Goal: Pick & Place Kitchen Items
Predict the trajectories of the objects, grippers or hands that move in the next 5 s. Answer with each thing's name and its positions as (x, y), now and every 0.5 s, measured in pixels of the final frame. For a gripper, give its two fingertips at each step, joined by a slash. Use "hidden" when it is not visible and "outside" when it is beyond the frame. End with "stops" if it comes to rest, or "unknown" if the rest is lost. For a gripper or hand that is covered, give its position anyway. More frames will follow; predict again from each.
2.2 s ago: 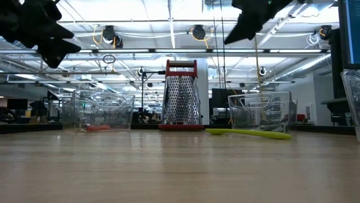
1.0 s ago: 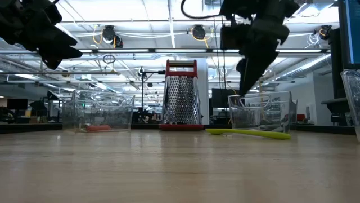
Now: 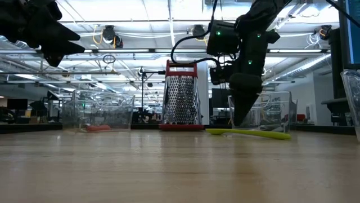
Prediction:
green plastic spoon: (247, 133) (246, 131) (237, 125) (208, 74) (174, 12) (173, 8) (173, 7) (173, 6) (172, 5) (172, 12) (164, 34)
robot's left gripper: (85, 50)/(80, 39) (84, 50)/(82, 36) (87, 45)/(85, 31) (87, 46)/(84, 32) (106, 26)/(103, 9) (139, 10)/outside (170, 1)/outside (173, 12)/outside (175, 10)/outside (175, 0)/outside (174, 32)/(174, 31)
robot's right gripper: (236, 123)/(237, 122) (243, 143)/(244, 141) (238, 137)/(238, 137) (197, 68)/(198, 69) (168, 8)/(168, 10) (167, 1)/(167, 4) (167, 0)/(167, 3) outside outside/(166, 0) (167, 2)/(166, 4) (174, 25)/(175, 39)

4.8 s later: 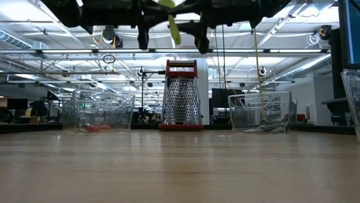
green plastic spoon: (171, 20) (152, 55) (106, 67) (98, 82) (98, 101) (94, 107) (92, 108) (90, 111) (89, 116) (89, 121) (88, 126)
robot's left gripper: (175, 11)/(175, 10) (161, 50)/(161, 50) (107, 66)/(107, 66) (99, 78)/(99, 78) (104, 104)/(104, 104) (99, 106)/(99, 106) (98, 107)/(99, 107) (92, 113)/(94, 113) (92, 113)/(96, 112) (102, 101)/(110, 96) (104, 40)/(107, 32)
robot's right gripper: (168, 8)/(169, 20) (183, 39)/(186, 54) (186, 43)/(189, 58) stops

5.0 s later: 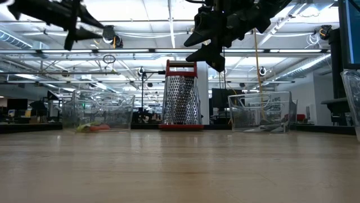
robot's left gripper: (104, 40)/(107, 32) (91, 11)/outside outside (62, 10)/outside (83, 36)/(81, 26) (90, 59)/(88, 50) (87, 52)/(83, 41) (82, 54)/(78, 45) (82, 55)/(78, 47) (81, 55)/(77, 47) (84, 67)/(81, 61)
robot's right gripper: (186, 45)/(187, 58) (185, 44)/(187, 57) (185, 44)/(187, 57) (172, 17)/(172, 32) (171, 15)/(171, 30) (173, 24)/(174, 36) (179, 17)/(178, 31) (203, 15)/(201, 27) (246, 25)/(242, 38) (271, 30)/(265, 42) (266, 52)/(265, 59)

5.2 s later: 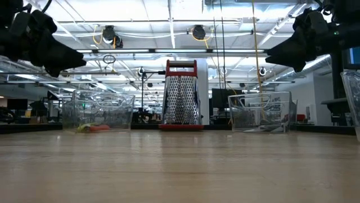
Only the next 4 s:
robot's left gripper: (86, 63)/(83, 57) (82, 55)/(74, 48) (78, 54)/(69, 46) (79, 51)/(70, 42) stops
robot's right gripper: (266, 54)/(265, 61) (265, 56)/(263, 63) (267, 60)/(264, 68) stops

